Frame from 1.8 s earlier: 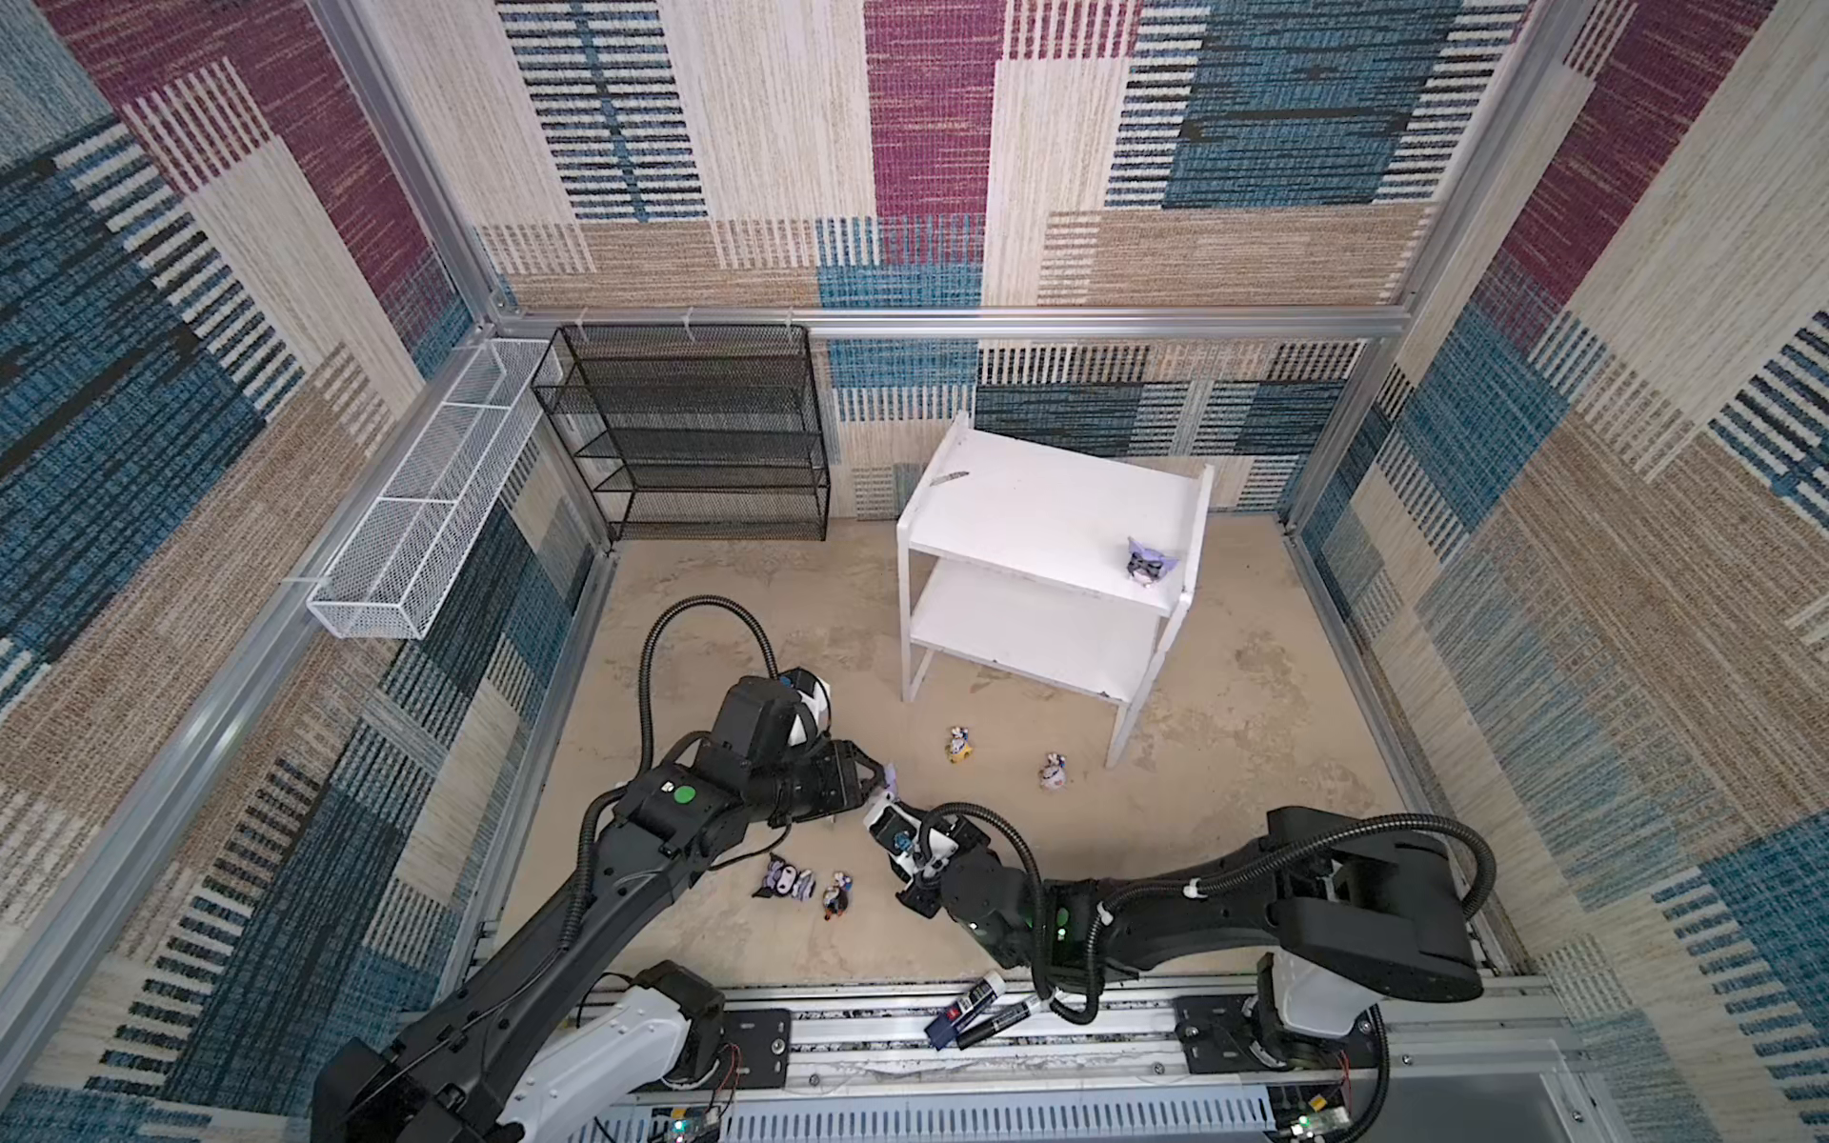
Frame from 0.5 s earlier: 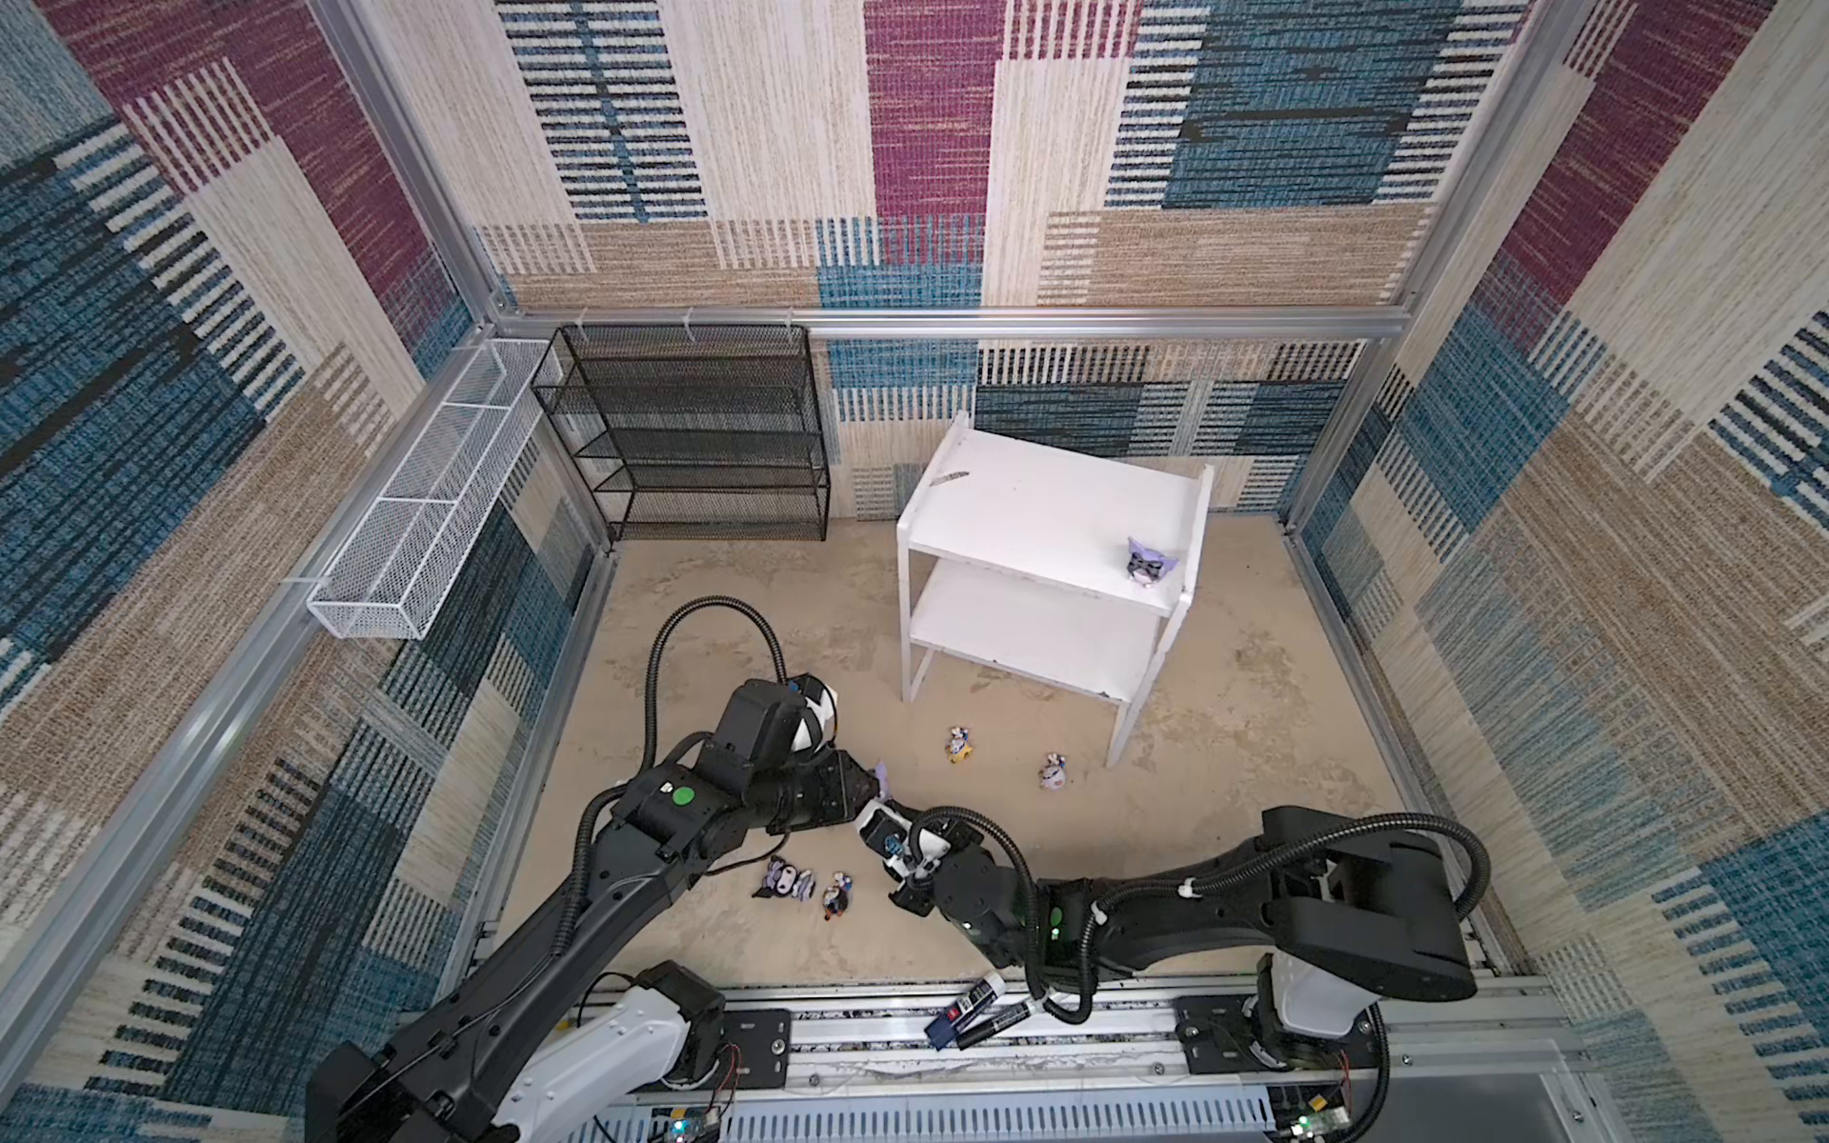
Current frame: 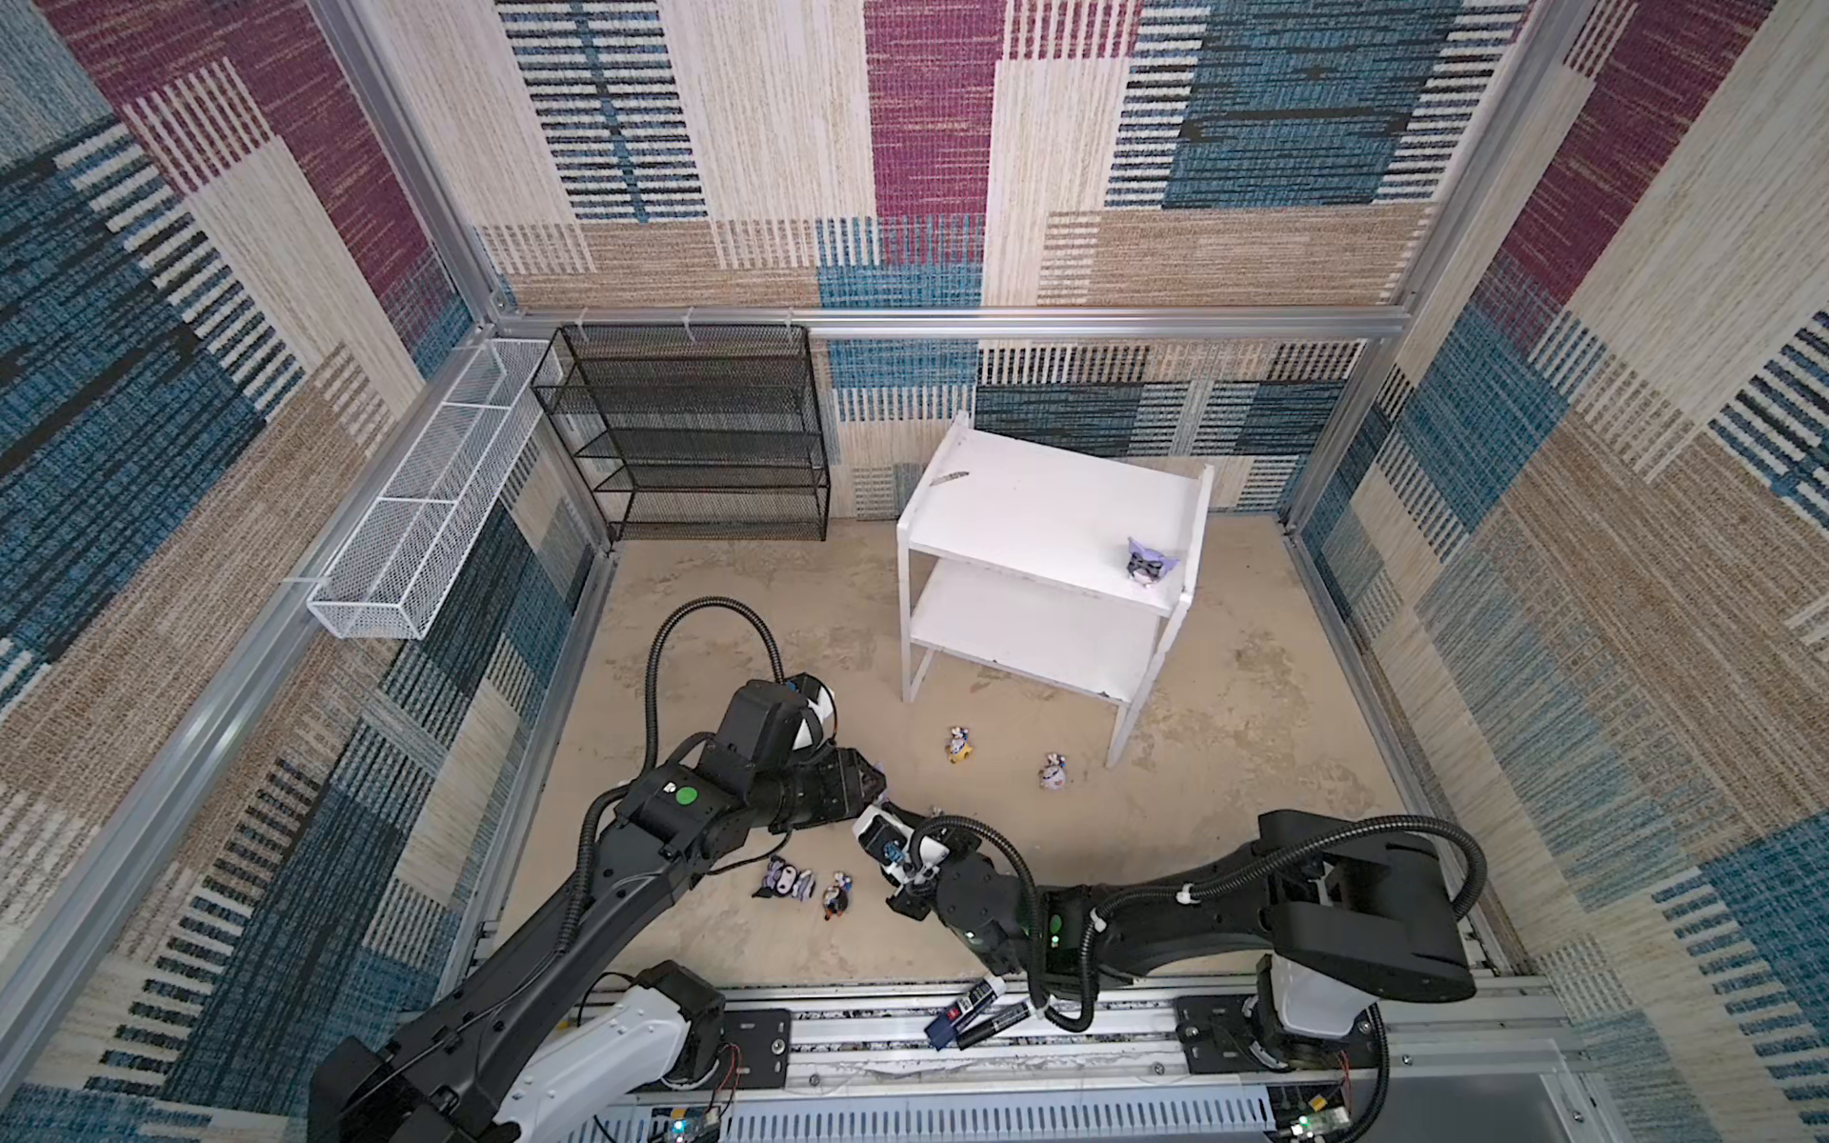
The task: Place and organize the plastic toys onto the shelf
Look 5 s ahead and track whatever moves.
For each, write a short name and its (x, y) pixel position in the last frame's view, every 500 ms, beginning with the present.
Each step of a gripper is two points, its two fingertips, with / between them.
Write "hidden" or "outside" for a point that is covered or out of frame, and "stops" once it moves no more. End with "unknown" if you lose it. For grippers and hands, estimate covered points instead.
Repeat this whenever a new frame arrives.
purple eared toy figure: hidden (872, 780) (874, 782) (879, 781) (882, 780) (881, 773) (939, 699) (1013, 609) (1063, 553) (1077, 548) (1092, 544)
robot's left gripper: (851, 790)/(883, 782) (830, 786)/(870, 778) (846, 781)/(883, 774) (864, 782)/(884, 777) (869, 777)/(884, 773) (868, 769)/(883, 766) (875, 683)/(891, 686) (983, 584)/(1000, 592) (1062, 530)/(1082, 540) (1077, 523)/(1096, 533) (1080, 529)/(1100, 538)
robot's right gripper: (872, 823)/(888, 804) (870, 818)/(886, 799) (873, 818)/(889, 799) (878, 817)/(893, 799) (879, 819)/(900, 796) (882, 829)/(932, 780) (967, 840)/(1031, 782) (1089, 794)/(1156, 758) (1138, 767)/(1210, 747) stops

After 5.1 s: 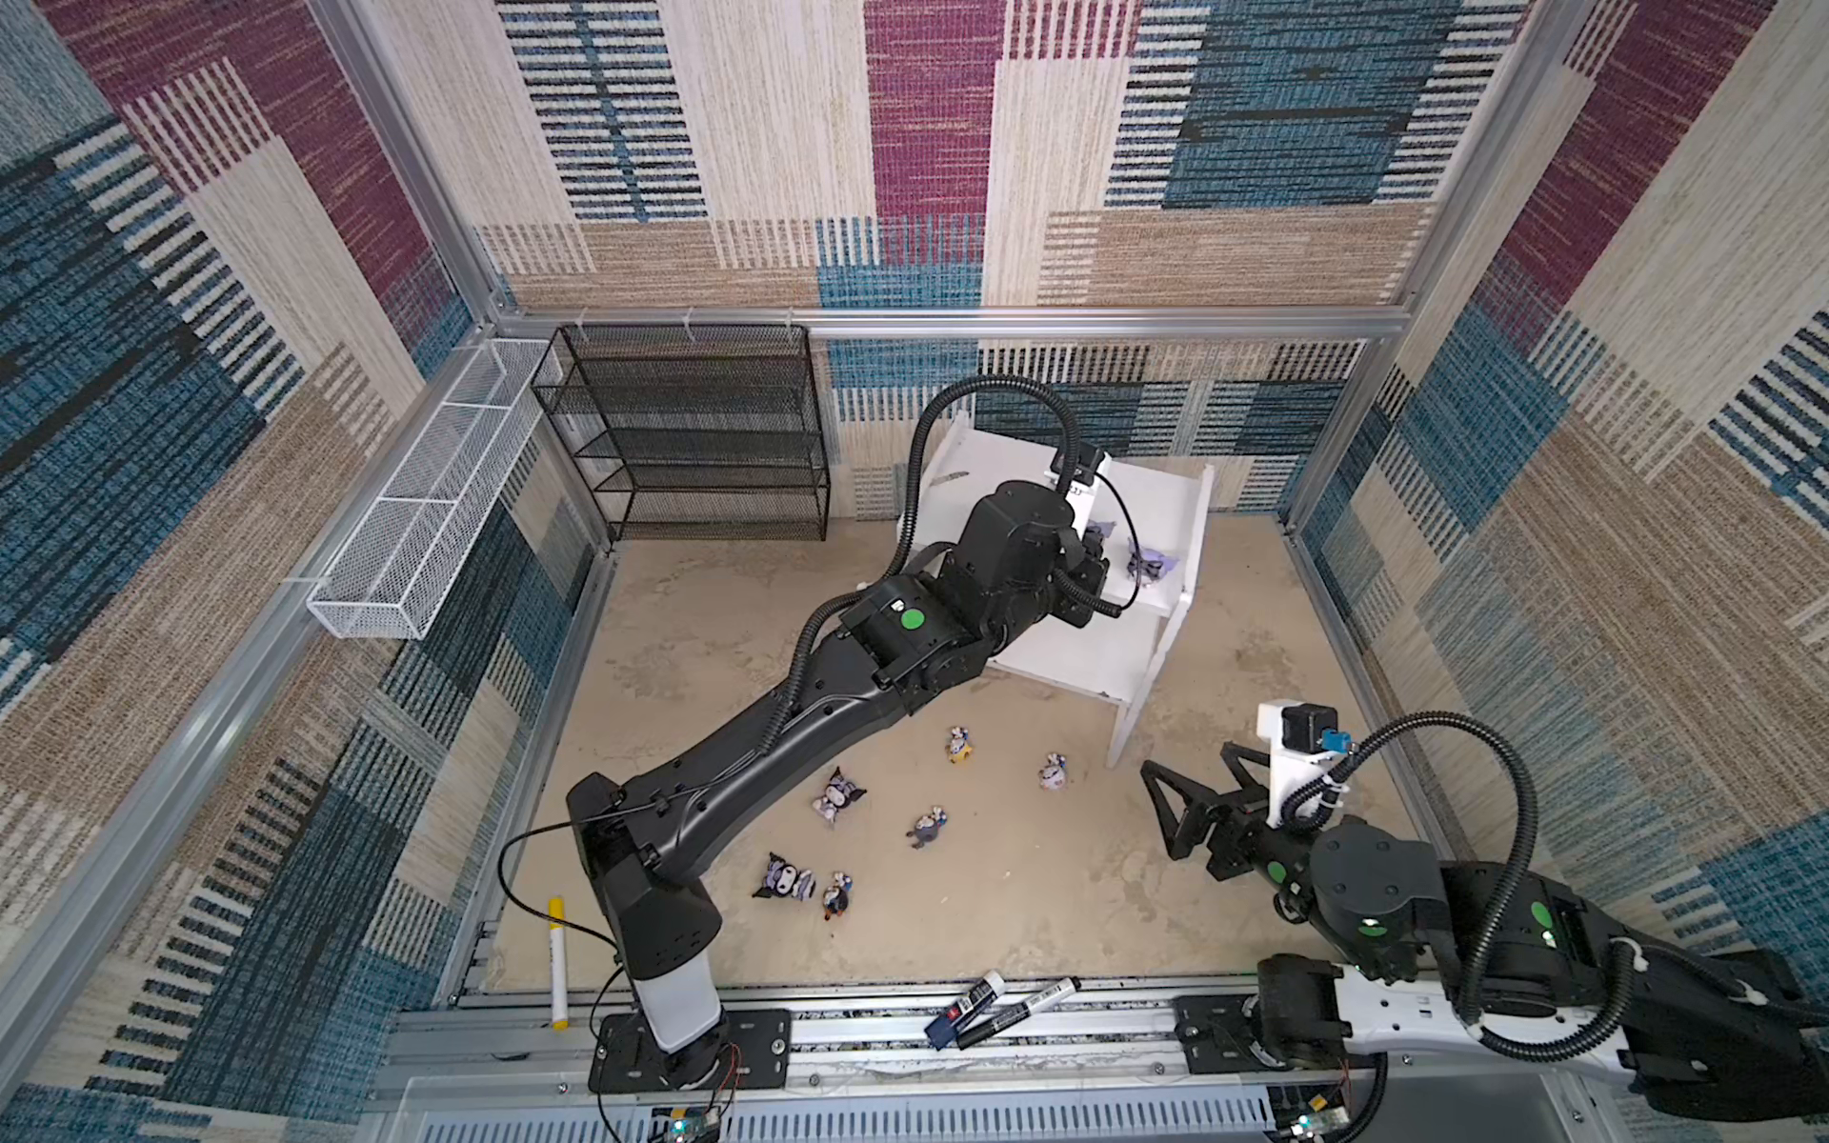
robot's left gripper: (1079, 532)/(1099, 541) (1082, 538)/(1102, 547) (1076, 537)/(1108, 551) (1061, 529)/(1121, 555) (951, 576)/(1039, 620) (753, 772)/(837, 794) (718, 798)/(806, 809) stops
robot's right gripper: (1143, 767)/(1219, 750) (1139, 767)/(1215, 750) (1139, 767)/(1215, 749) (1134, 770)/(1211, 750) (1055, 815)/(1127, 770) (920, 855)/(977, 802) (823, 848)/(872, 819) (780, 802)/(829, 775) (813, 824)/(859, 787) stops

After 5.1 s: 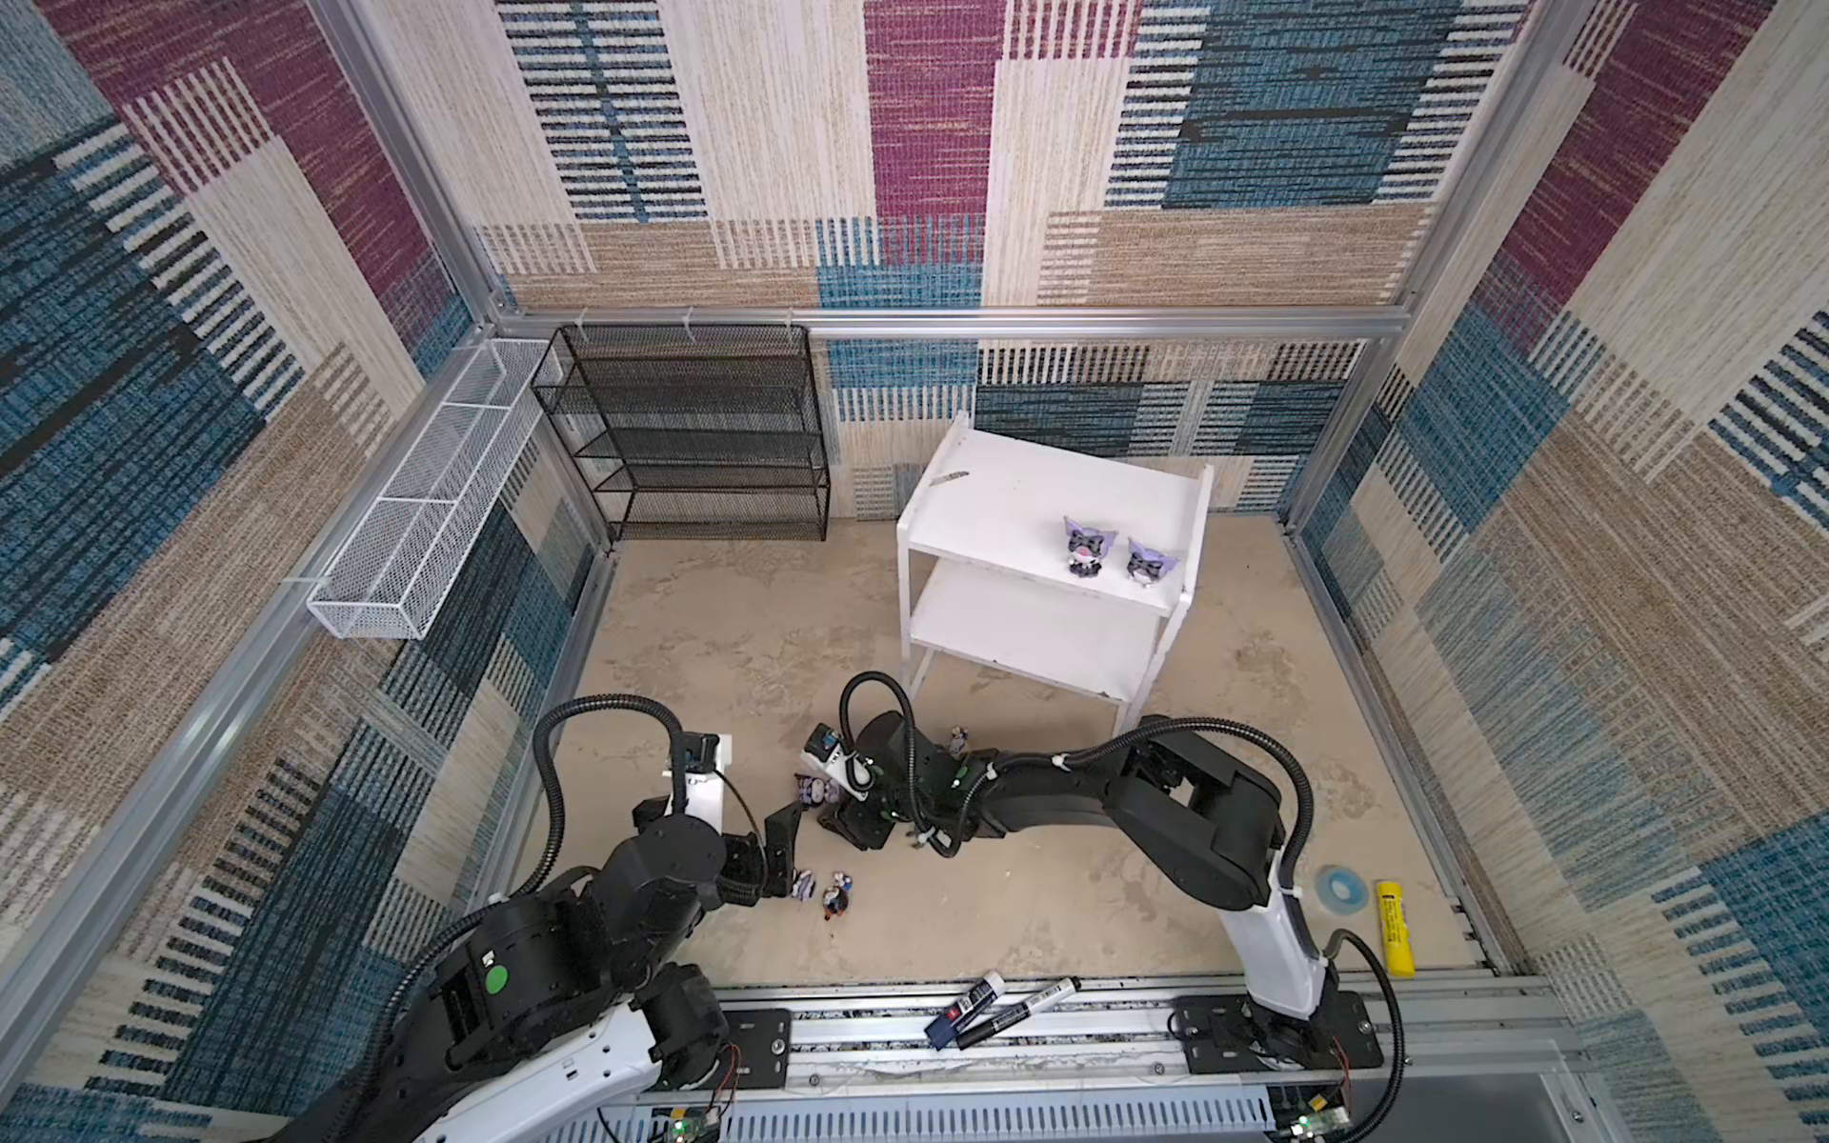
black eared toy figure: (814, 792) (814, 789) (814, 786) (826, 786) (852, 772) (872, 764) stops
robot's left gripper: (712, 795)/(800, 808) (711, 795)/(799, 808) (710, 796)/(797, 809) (727, 796)/(813, 810) (767, 791)/(843, 790) (820, 787)/(879, 769) (848, 780)/(893, 765) (850, 784)/(885, 771) (855, 782)/(885, 771) stops
robot's right gripper: (822, 821)/(844, 785) (822, 805)/(852, 758) (823, 809)/(837, 780) (837, 816)/(850, 793) (856, 802)/(876, 780) (875, 796)/(899, 778) (878, 799)/(902, 781) (873, 808)/(897, 789) stops

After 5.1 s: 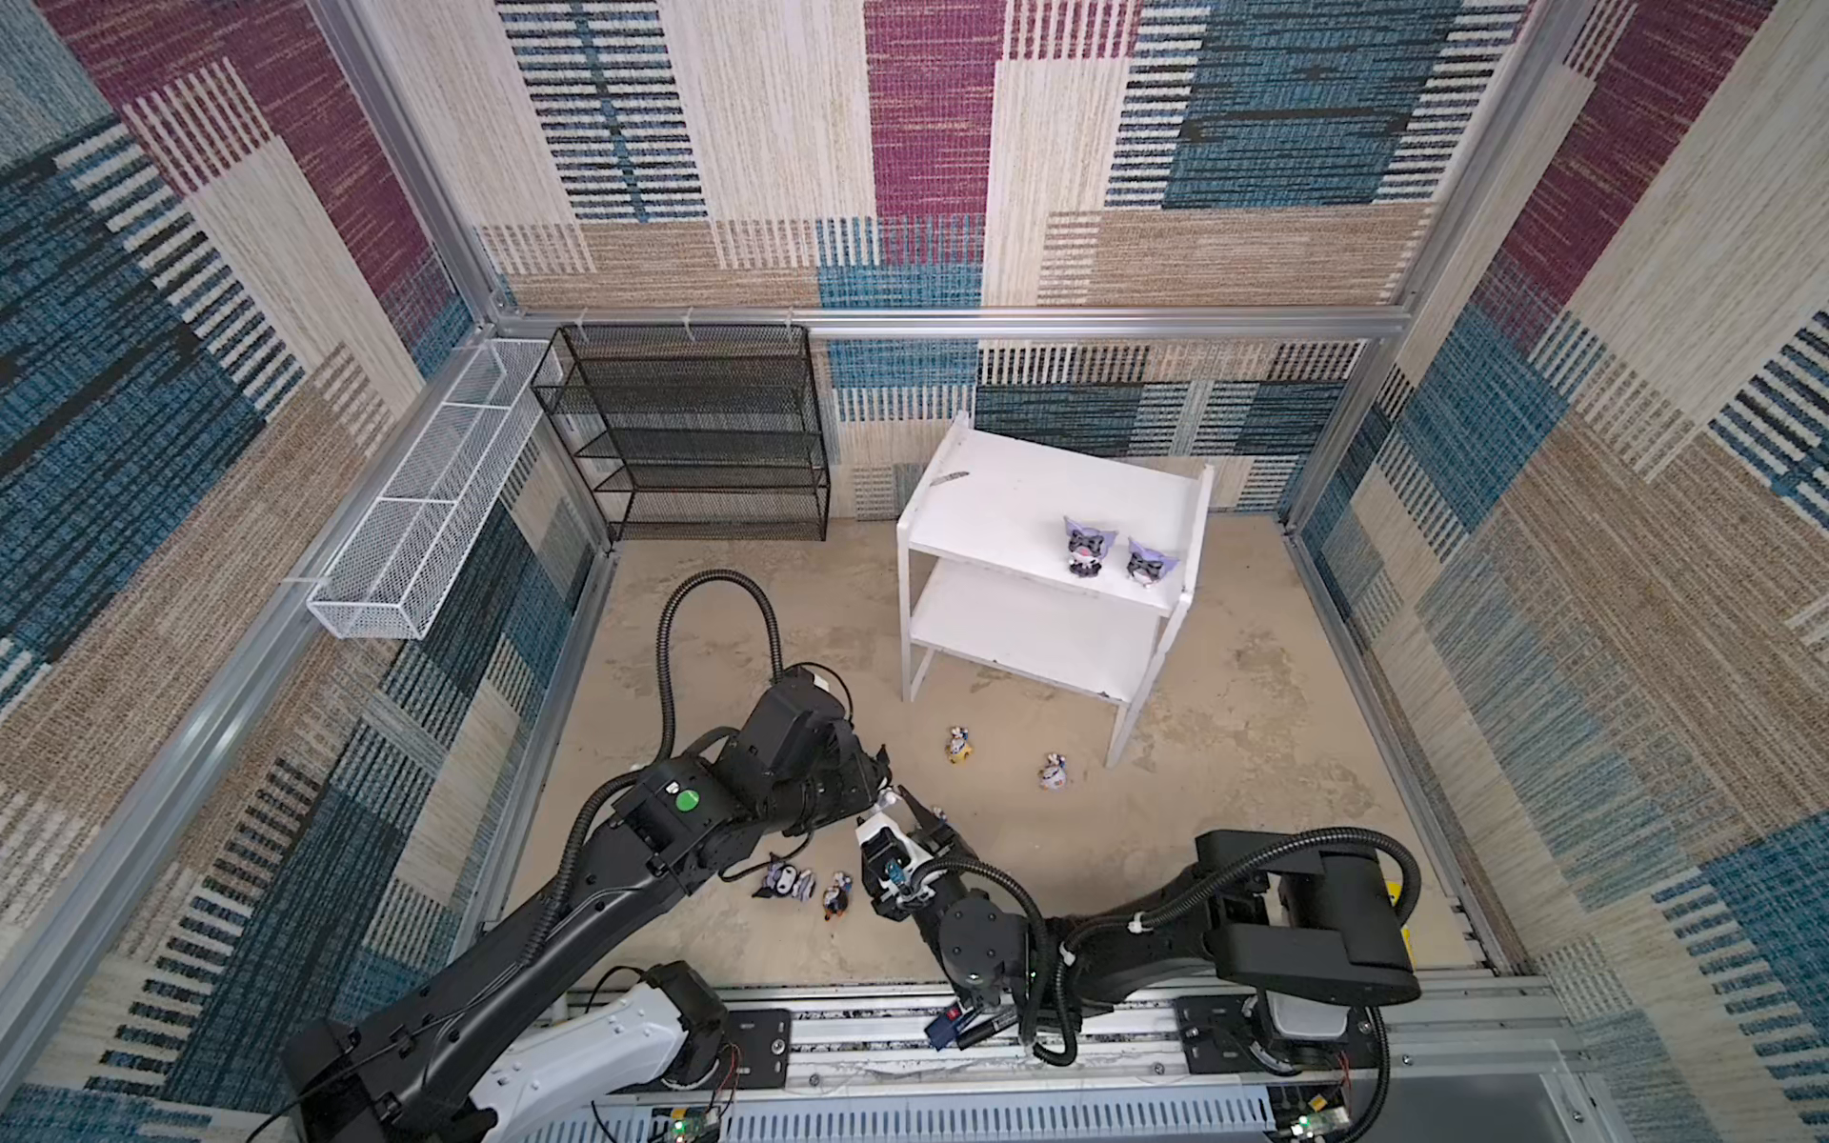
black eared toy figure: (874, 769) (860, 742) (890, 687) (987, 591) (1029, 552) (1040, 537) stops
robot's left gripper: (865, 779)/(881, 772) (833, 751)/(851, 749) (867, 683)/(886, 687) (977, 581)/(996, 591) (1027, 539)/(1047, 550) (1026, 530)/(1046, 540) (1022, 531)/(1042, 541) (1019, 536)/(1039, 545) (1019, 534)/(1040, 544) (1004, 525)/(1045, 544) (905, 530)/(982, 562)
robot's right gripper: (863, 817)/(902, 788) (872, 835)/(937, 779) (944, 847)/(1005, 789) (1003, 851)/(1063, 800) (1087, 787)/(1150, 752) (1130, 757)/(1201, 729) (1134, 756)/(1207, 727) (1132, 757)/(1206, 727) (1132, 760)/(1204, 730) (1130, 762)/(1203, 731) (1086, 784)/(1158, 744)

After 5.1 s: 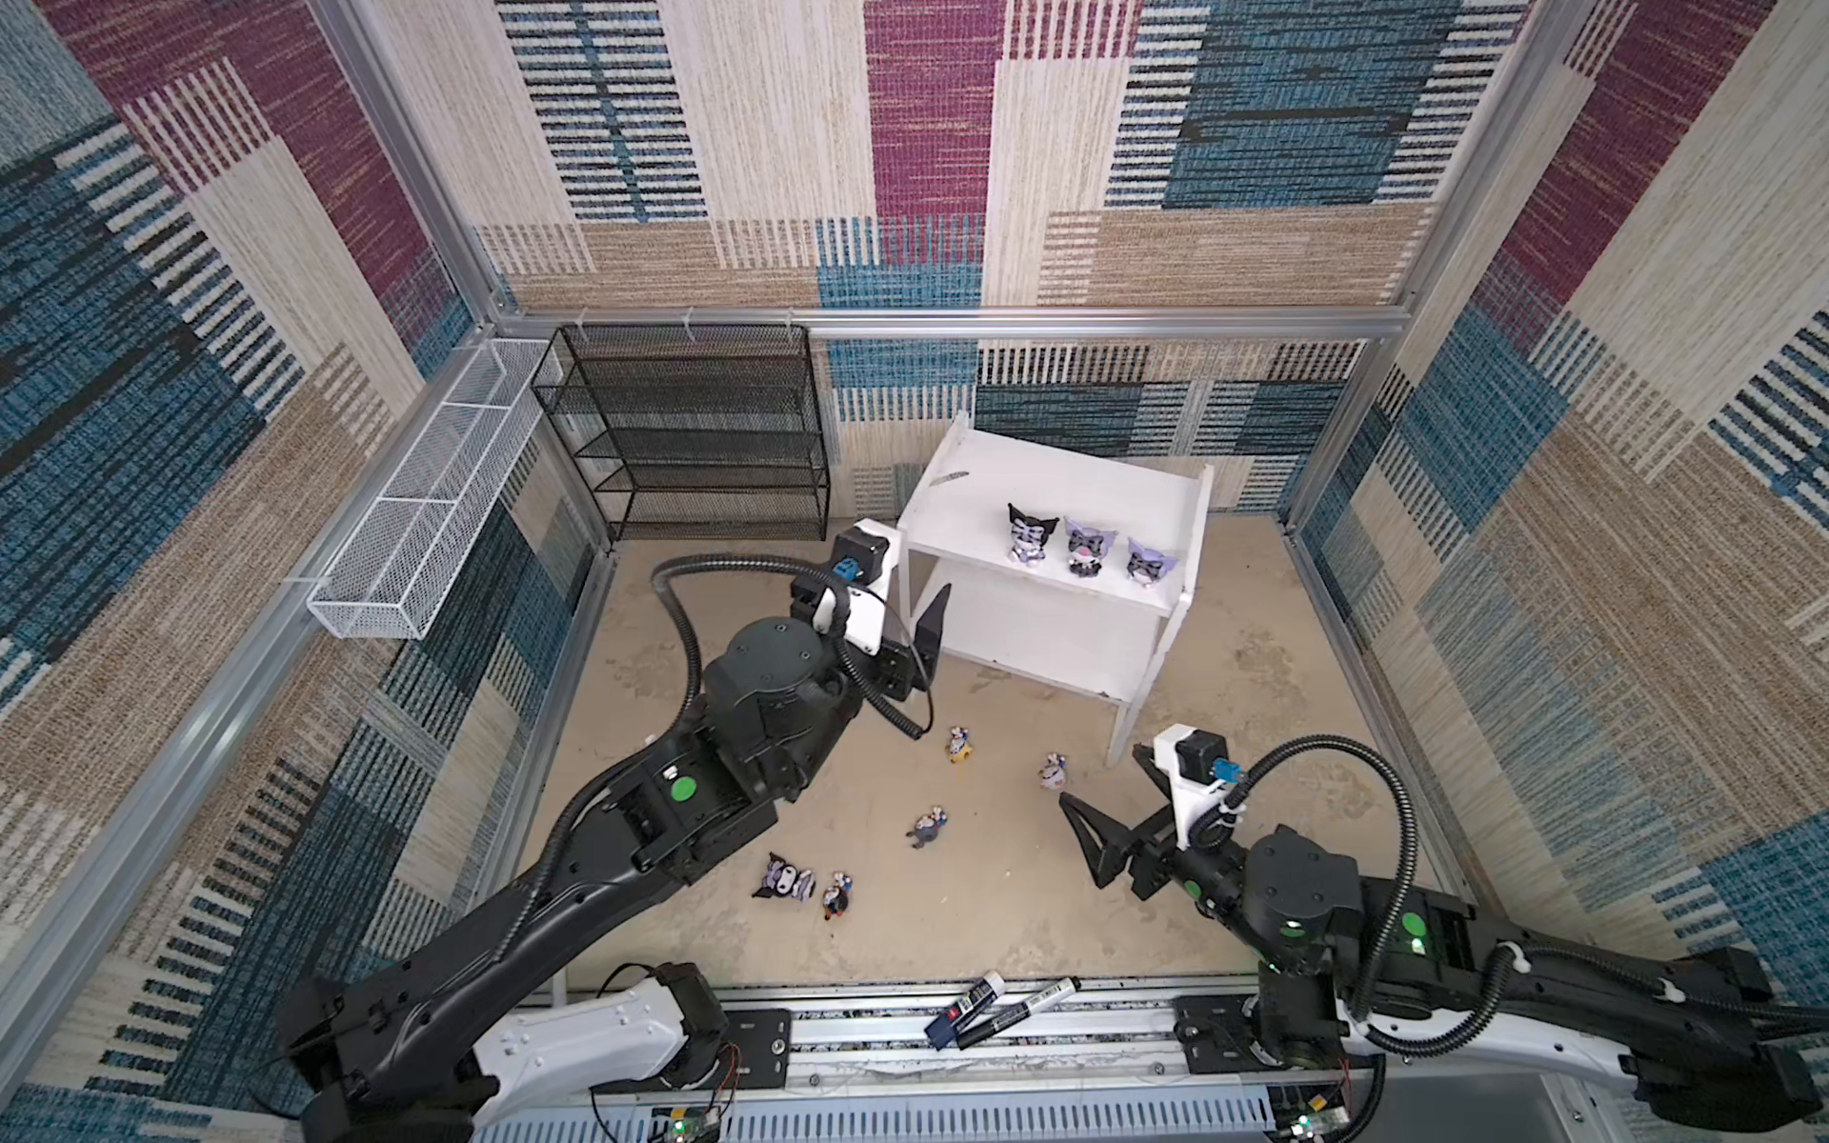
black eared toy with striped outfit: (783, 877) (783, 877) (783, 877) (783, 877) (787, 875) (813, 856) (864, 809) (911, 780) (938, 758) stops
robot's left gripper: (867, 556)/(947, 589) (714, 731)/(793, 747) (636, 786)/(722, 793) (633, 793)/(720, 800) (632, 794)/(720, 801) (667, 783)/(755, 795) (753, 768)/(830, 770) (857, 769)/(911, 759) (892, 778)/(933, 769) (911, 777)/(947, 769) (923, 778)/(952, 771)
robot's right gripper: (1061, 798)/(1131, 752) (906, 897)/(959, 830) (792, 942)/(827, 863) (792, 915)/(817, 861) (789, 898)/(802, 871) (819, 876)/(831, 853) (874, 828)/(891, 808) (903, 809)/(924, 791) (928, 785)/(952, 771) stops

